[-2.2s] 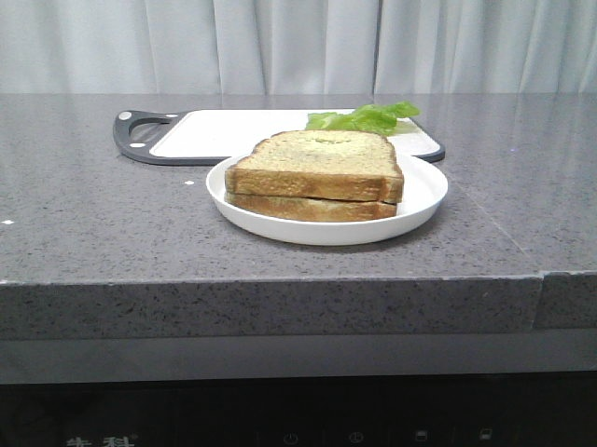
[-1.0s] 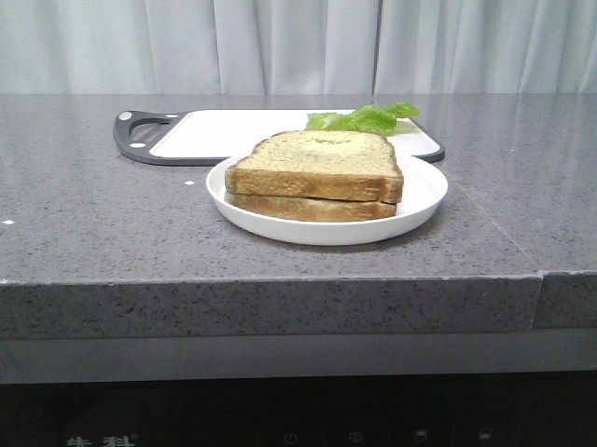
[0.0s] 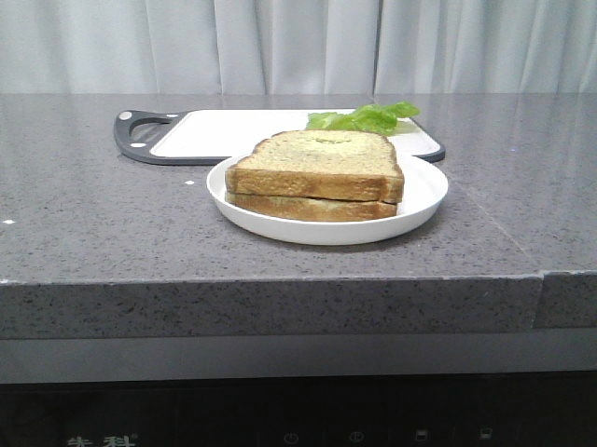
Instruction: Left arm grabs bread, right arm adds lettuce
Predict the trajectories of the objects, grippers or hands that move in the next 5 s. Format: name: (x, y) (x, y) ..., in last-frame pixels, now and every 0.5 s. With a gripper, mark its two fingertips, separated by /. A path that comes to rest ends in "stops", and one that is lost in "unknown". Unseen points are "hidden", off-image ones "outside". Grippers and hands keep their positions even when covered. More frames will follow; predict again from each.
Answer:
toasted bread slice: (317, 166) (317, 166) (317, 166) (317, 166) (317, 166) (318, 165) (318, 165) (318, 164) (314, 134) (282, 51) (154, 24)
robot's left gripper: outside outside outside (45, 20)/outside (234, 101)/(299, 81) (260, 145)/(325, 129) (283, 142)/(313, 134) (293, 141)/(300, 139) (289, 93)/(293, 92) outside outside

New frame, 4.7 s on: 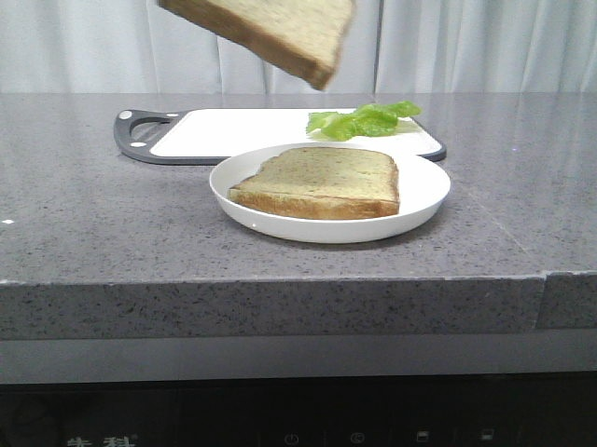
toasted bread slice: (264, 17) (88, 28) (28, 35) (5, 37) (4, 39) (4, 40) (4, 40) (4, 41) stops
green lettuce leaf: (363, 121) (363, 121) (363, 121) (363, 121) (363, 121) (363, 119) (367, 52) (349, 74) (330, 121) (326, 156) (326, 154)
robot's right gripper: outside outside outside (421, 64)/(469, 49) (377, 115)/(415, 101) (387, 115)/(391, 114) (391, 55)/(395, 54) (384, 21)/(389, 20) (368, 116)/(373, 114) (358, 158)/(373, 153) (350, 114)/(393, 103)

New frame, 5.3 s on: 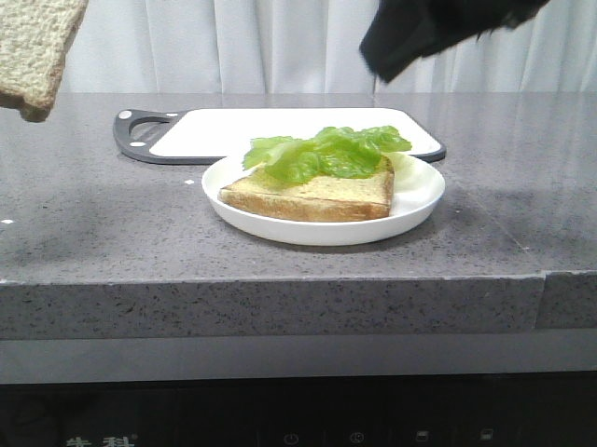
toasted bread slice: (2, 45) (130, 29) (258, 13) (354, 15) (332, 89) (324, 113) (319, 126) (317, 131) stops
robot's left gripper: outside outside outside outside (300, 35)/(302, 32) (286, 77)/(290, 71) (268, 98)/(296, 58) outside outside stops
robot's right gripper: (369, 51)/(412, 43) outside outside stops

